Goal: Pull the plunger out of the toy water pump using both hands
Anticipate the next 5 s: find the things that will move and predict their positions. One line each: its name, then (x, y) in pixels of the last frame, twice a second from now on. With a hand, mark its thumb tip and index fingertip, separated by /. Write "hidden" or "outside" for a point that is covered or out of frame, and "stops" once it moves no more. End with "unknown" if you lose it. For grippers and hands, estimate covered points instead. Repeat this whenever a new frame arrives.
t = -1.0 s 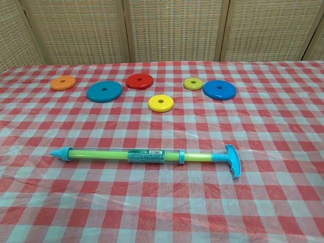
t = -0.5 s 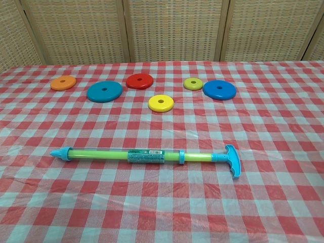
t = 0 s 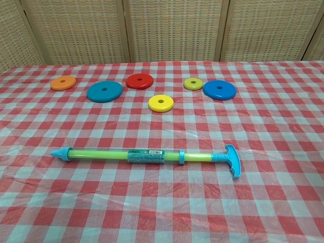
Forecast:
green and blue toy water pump: (148, 157) (148, 157) (148, 157) (148, 157) (148, 157) (148, 157) (148, 157) (150, 152) (147, 144) (142, 115) (135, 93)
right robot hand: outside (239, 129)/(221, 61) (210, 135)/(196, 83) (187, 143)/(180, 113) (190, 149)/(187, 132) (197, 156)/(196, 141) (202, 162)/(200, 149) (207, 165)/(207, 154) (207, 152)/(207, 142) (202, 122)/(203, 112) (195, 98)/(197, 88)

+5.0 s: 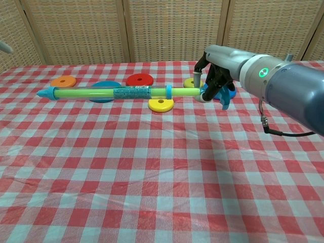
green and blue toy water pump: (135, 93) (133, 80) (137, 76) (139, 79) (141, 81) (139, 79) (140, 79) (149, 78) (166, 87) (183, 113) (183, 114)
left robot hand: (0, 78)/(12, 51) (47, 78)/(59, 58) (60, 82)/(69, 67) (66, 85)/(73, 71) (68, 88)/(73, 77) (56, 91)/(59, 79) (39, 98)/(43, 86) (33, 102)/(35, 91) (45, 102)/(51, 85) (55, 104)/(70, 71) (28, 96)/(43, 50)
right robot hand: (195, 98)/(197, 88) (191, 84)/(193, 75) (197, 82)/(199, 72) (200, 85)/(201, 75) (204, 86)/(205, 76) (215, 79)/(217, 70) (239, 72)/(240, 63) (264, 67)/(266, 58) (281, 74)/(281, 61) (298, 89)/(294, 68) (301, 84)/(293, 43)

